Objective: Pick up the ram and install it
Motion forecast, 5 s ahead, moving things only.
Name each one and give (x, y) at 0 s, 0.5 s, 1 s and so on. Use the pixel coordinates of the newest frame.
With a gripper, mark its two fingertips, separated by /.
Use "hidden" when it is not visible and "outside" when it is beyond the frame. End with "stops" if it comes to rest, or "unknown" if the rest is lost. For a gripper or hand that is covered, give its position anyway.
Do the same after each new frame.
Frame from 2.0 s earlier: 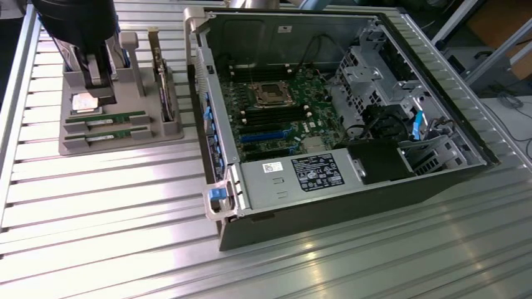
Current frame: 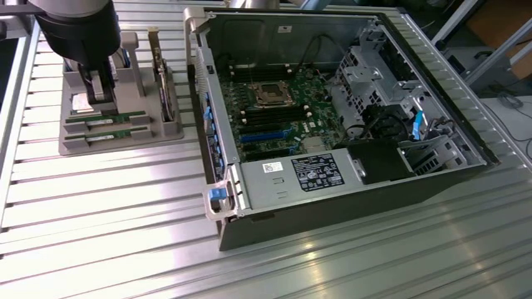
black robot gripper: (111, 115)/(110, 109) (111, 117)/(110, 111) (112, 119)/(111, 112) (112, 121)/(111, 114) (113, 123)/(112, 116) (114, 124)/(113, 118) (115, 126)/(114, 120) (116, 129)/(116, 122) (117, 130)/(116, 124) (116, 131)/(115, 125) (113, 132)/(112, 125)

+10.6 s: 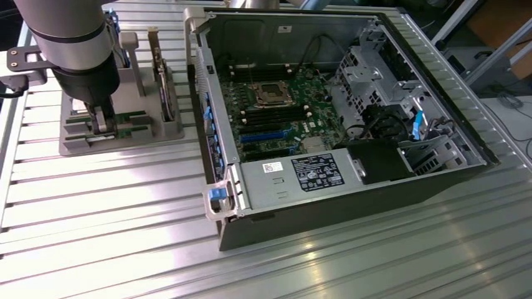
green RAM stick: (107, 135) (107, 134) (107, 133) (105, 131) (104, 127) (102, 124) (99, 119) (97, 115) (95, 112) (93, 108) (90, 102)
black robot gripper: (110, 136)/(109, 133) (109, 134)/(108, 131) (109, 132)/(108, 129) (108, 130)/(107, 126) (106, 126)/(105, 123) (104, 123)/(103, 119) (102, 118)/(101, 115) (100, 114)/(99, 111) (98, 110)/(98, 107) (96, 106)/(95, 103) (93, 99)/(92, 96)

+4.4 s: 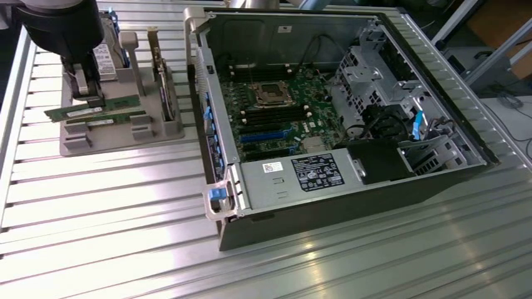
green RAM stick: (93, 109) (90, 103) (87, 98) (81, 88) (77, 78) (72, 67) (69, 62) (67, 60) (65, 57) (68, 55) (78, 55)
black robot gripper: (96, 107)/(96, 104) (93, 101)/(93, 97) (91, 96)/(90, 92) (86, 85)/(86, 81) (82, 75)/(81, 72) (76, 64)/(76, 60) (74, 59)/(74, 56) (72, 56)/(72, 53) (71, 53)/(71, 50) (74, 51)/(74, 48) (84, 51)/(84, 48)

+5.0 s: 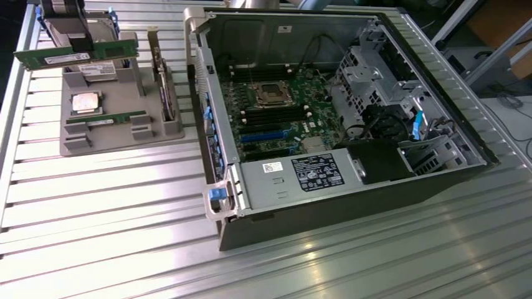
green RAM stick: (78, 55) (87, 55) (99, 54) (111, 53) (122, 53) (132, 53) (142, 53) (152, 52) (163, 52) (173, 52) (185, 51)
black robot gripper: (84, 51)/(84, 48) (93, 51)/(93, 48) (105, 51)/(105, 47) (117, 51)/(117, 47) (128, 50)/(128, 47) (138, 50)/(138, 47) (148, 50)/(148, 47) (159, 50)/(159, 47) (170, 50)/(169, 47) (181, 50)/(180, 46) (192, 49)/(191, 46)

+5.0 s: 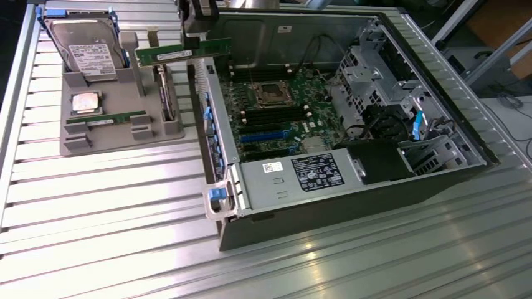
green RAM stick: (185, 51) (198, 51) (209, 51) (219, 51) (229, 51) (239, 51) (247, 51) (255, 51) (263, 51) (272, 50) (281, 50)
black robot gripper: (192, 49)/(191, 46) (205, 48)/(204, 45) (217, 48)/(216, 45) (227, 48)/(226, 45) (237, 48)/(236, 45) (246, 48)/(245, 45) (254, 48)/(254, 45) (263, 48)/(262, 44) (271, 47)/(270, 44) (280, 47)/(279, 44) (288, 47)/(287, 44)

